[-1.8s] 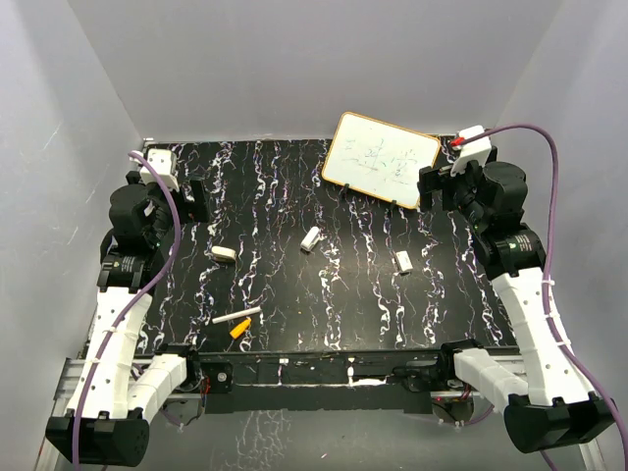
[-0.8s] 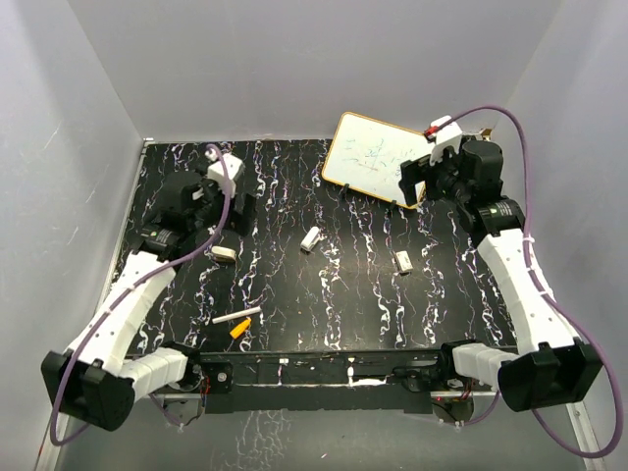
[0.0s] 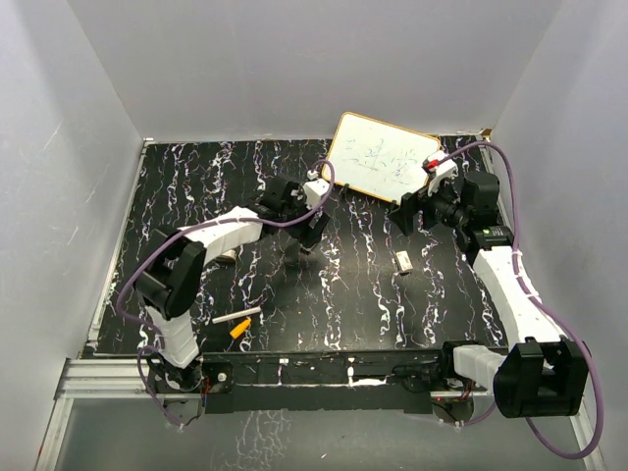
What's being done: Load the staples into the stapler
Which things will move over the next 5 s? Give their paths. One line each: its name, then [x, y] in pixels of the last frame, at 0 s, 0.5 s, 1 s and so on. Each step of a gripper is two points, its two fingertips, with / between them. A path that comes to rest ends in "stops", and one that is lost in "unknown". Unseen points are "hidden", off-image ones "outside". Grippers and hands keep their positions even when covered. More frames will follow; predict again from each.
white stapler: [311, 238] [311, 238] [311, 238] [312, 240] [319, 234] [324, 236] [324, 241] [325, 243] [326, 247] [328, 257] [330, 262]
robot's left gripper: [303, 222]/[321, 239] [313, 227]/[323, 237] [312, 230]/[321, 239] [315, 232]/[319, 236] [326, 219]/[328, 226] [329, 230]/[330, 237] [328, 239]/[328, 246] [328, 238]/[327, 245] [321, 238]/[320, 245] [320, 248]/[319, 255] [319, 256]/[318, 263]
robot's right gripper: [388, 214]/[416, 197] [387, 217]/[414, 199] [387, 217]/[413, 200] [386, 219]/[412, 201] [351, 242]/[363, 218] [328, 254]/[331, 231] [324, 249]/[325, 239] [328, 251]/[329, 243] [336, 254]/[338, 246] [340, 260]/[342, 253] [343, 265]/[346, 259]

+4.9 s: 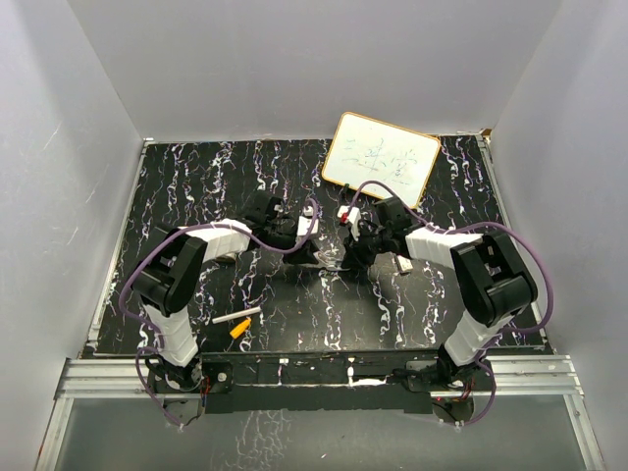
beige stapler: [224, 255] [224, 255] [224, 255] [224, 255] [224, 255] [224, 255] [243, 258] [269, 263] [295, 267] stops
robot's left gripper: [319, 256]/[318, 262] [318, 258]/[317, 265] [315, 258]/[315, 273] [308, 250]/[308, 271] [214, 216]/[226, 236] [214, 244]/[219, 262] [231, 252]/[232, 257] [289, 261]/[290, 267] [280, 247]/[286, 271] [226, 229]/[240, 245] [225, 231]/[240, 247]
robot's right gripper: [343, 264]/[346, 258] [345, 266]/[347, 260] [348, 269]/[351, 259] [348, 271]/[353, 252] [346, 259]/[354, 235] [347, 264]/[355, 240] [347, 266]/[355, 243] [345, 261]/[352, 238] [329, 251]/[337, 228] [286, 262]/[293, 237] [290, 269]/[294, 255]

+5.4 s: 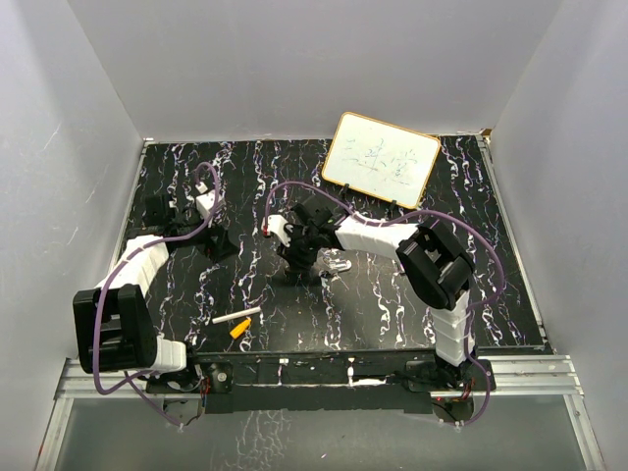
beige stapler: [296, 267] [294, 257] [292, 251] [294, 253] [296, 254] [299, 256] [298, 256] [292, 248] [299, 248] [305, 255] [304, 257]
robot's left gripper: [226, 233]/[240, 249] [257, 244]/[264, 266] [280, 238]/[283, 262] [289, 250]/[289, 262] [291, 254]/[291, 262] [291, 257]/[291, 265] [285, 255]/[286, 263] [276, 247]/[278, 254] [289, 251]/[292, 257] [293, 260]/[298, 267] [294, 266]/[302, 281]
robot's right gripper: [292, 269]/[294, 260] [286, 260]/[286, 252] [289, 255]/[289, 247] [288, 258]/[287, 250] [295, 256]/[295, 248] [306, 257]/[305, 249] [314, 259]/[314, 248] [323, 256]/[326, 238] [360, 242]/[370, 222] [377, 245]/[390, 226] [385, 244]/[401, 225]

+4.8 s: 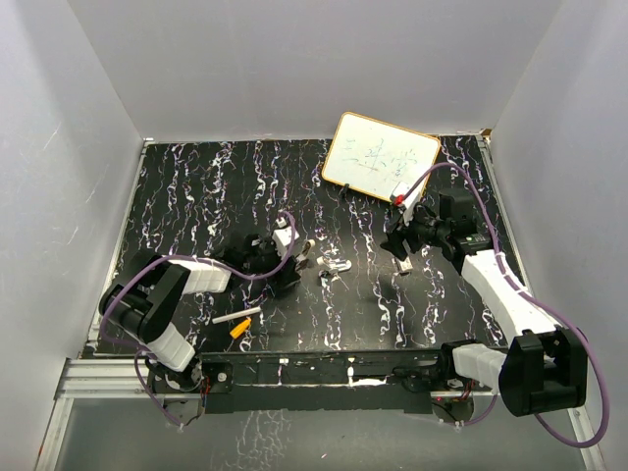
small white staple box: [403, 262] [403, 262] [403, 262] hidden hidden [384, 254] [367, 256] stops
robot's left gripper: [292, 263]/[301, 277] [297, 277]/[302, 294] [296, 256]/[302, 275] [282, 241]/[293, 263] [274, 216]/[291, 241] [303, 226]/[312, 242] [342, 241]/[348, 243] [349, 246]/[352, 247] stops
robot's right gripper: [381, 244]/[395, 224] [399, 255]/[420, 236] [401, 269]/[421, 253] [403, 269]/[417, 257] [403, 264]/[409, 258] [386, 263]/[389, 255] [367, 263]/[370, 254] [363, 266]/[366, 256] stops

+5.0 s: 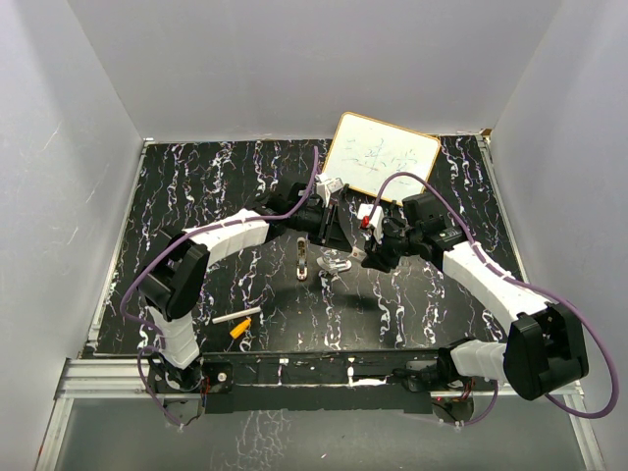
small white staple box: [362, 256] [362, 256] [360, 254] [374, 256] hidden [362, 297] [362, 297] [363, 298] [365, 295] [369, 282] [372, 279]
robot's left gripper: [351, 250]/[353, 250] [352, 253]/[355, 254] [354, 254]/[358, 254] [346, 255]/[355, 256] [309, 214]/[321, 218] [297, 219]/[311, 232] [335, 264]/[336, 288] [358, 284]/[351, 309] [359, 288]/[359, 297] [357, 279]/[362, 287] [358, 272]/[368, 286]
robot's right gripper: [361, 264]/[364, 254] [362, 263]/[365, 254] [358, 260]/[362, 250] [374, 264]/[377, 254] [366, 302]/[366, 291] [358, 303]/[360, 277] [395, 273]/[409, 250] [406, 268]/[424, 254] [401, 269]/[417, 259] [388, 264]/[402, 257] [381, 270]/[391, 265]

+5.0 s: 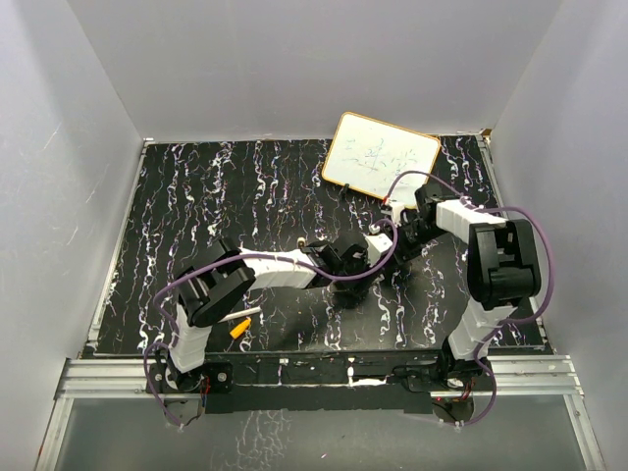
robot's right gripper: [381, 270]/[391, 266] [377, 273]/[383, 270] [377, 274]/[380, 273] [379, 271]/[380, 270] [380, 269]/[382, 269] [379, 273]/[381, 272] [382, 273]/[384, 272] [385, 269]/[387, 268] [391, 268]/[393, 267] [390, 267]/[395, 264] [390, 264]/[396, 260]

